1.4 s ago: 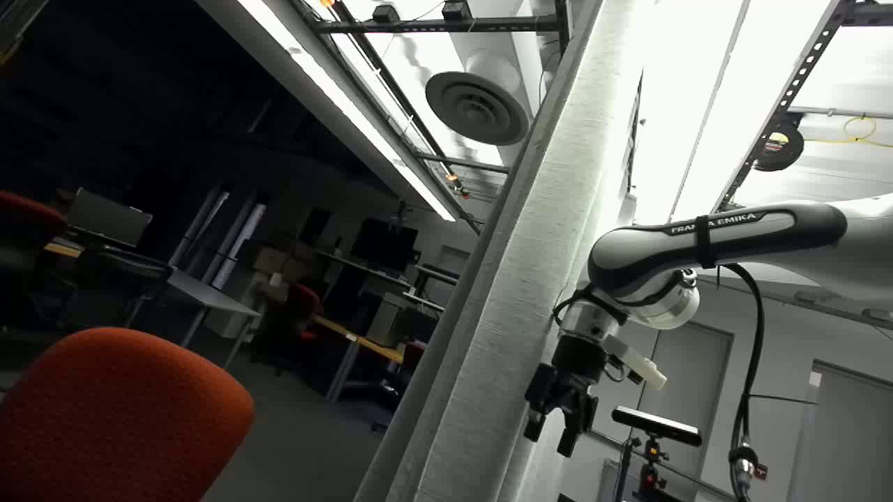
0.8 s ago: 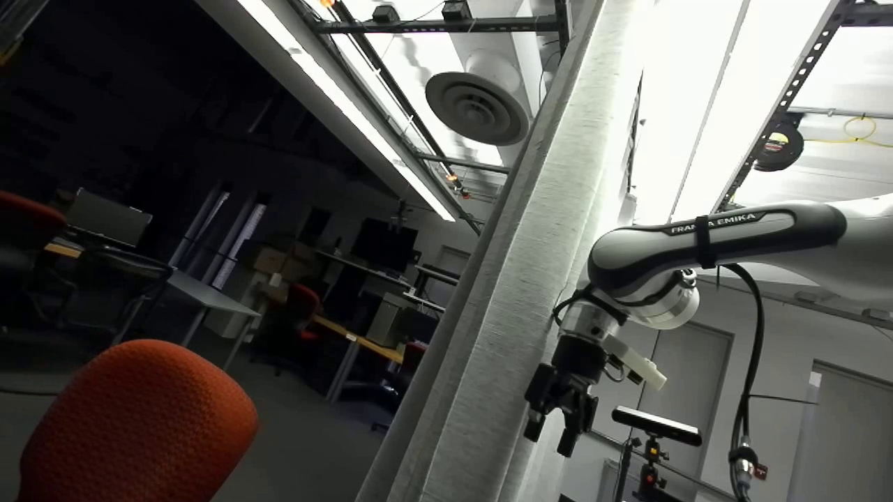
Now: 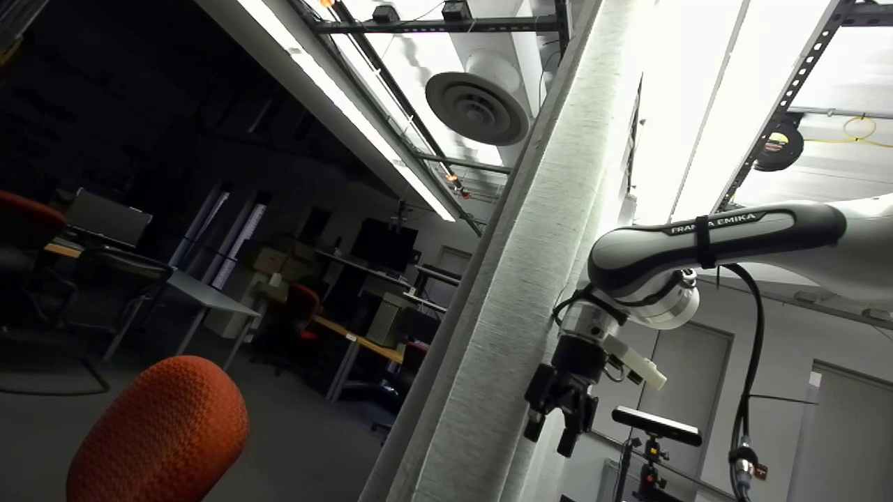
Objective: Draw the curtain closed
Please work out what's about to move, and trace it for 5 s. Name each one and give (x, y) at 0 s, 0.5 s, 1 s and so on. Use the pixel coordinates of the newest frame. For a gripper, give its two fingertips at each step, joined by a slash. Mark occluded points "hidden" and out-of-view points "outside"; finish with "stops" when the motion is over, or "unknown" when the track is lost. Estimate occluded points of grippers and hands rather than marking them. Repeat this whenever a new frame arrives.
gray curtain: (519, 273) (519, 273) (519, 273) (519, 273) (519, 273) (519, 273) (519, 273) (519, 273) (517, 273) (514, 273) (498, 276)
orange office chair: (156, 441) (162, 446) (160, 452) (150, 456) (144, 458) stops
gripper: (563, 455)/(532, 442) (563, 455)/(532, 442) (544, 446)/(513, 429) (529, 398)/(501, 378) (538, 344)/(512, 324) (528, 297)/(503, 275) (531, 274)/(508, 248) (534, 256)/(512, 227) (525, 240)/(509, 216) (497, 230)/(493, 224) (473, 215)/(473, 214)

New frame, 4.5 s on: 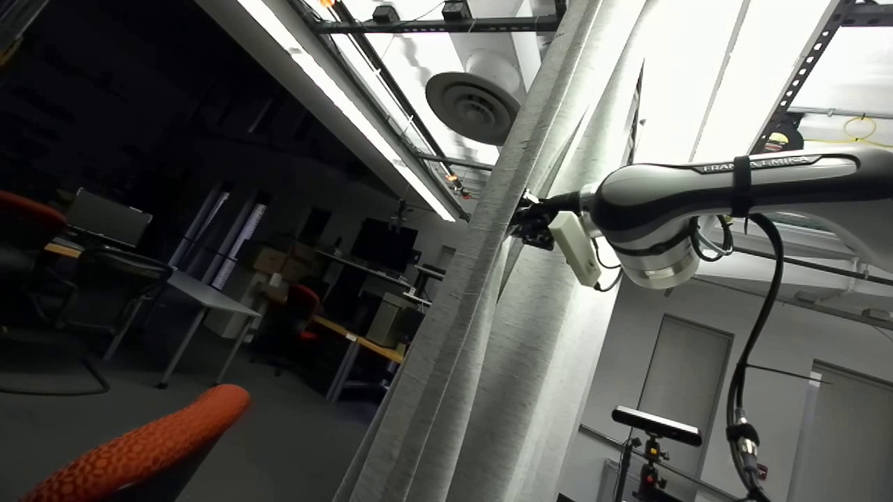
gray curtain: (515, 273) (499, 276) (467, 280) (427, 282) (415, 279) (418, 274) (409, 277) (382, 279) (372, 279) (392, 275) (392, 278)
gripper: (498, 231)/(494, 224) (476, 216)/(475, 215) (435, 168)/(435, 167) (444, 96)/(444, 95) (445, 36)/(444, 35) (445, 24)/(445, 23) outside outside outside outside outside

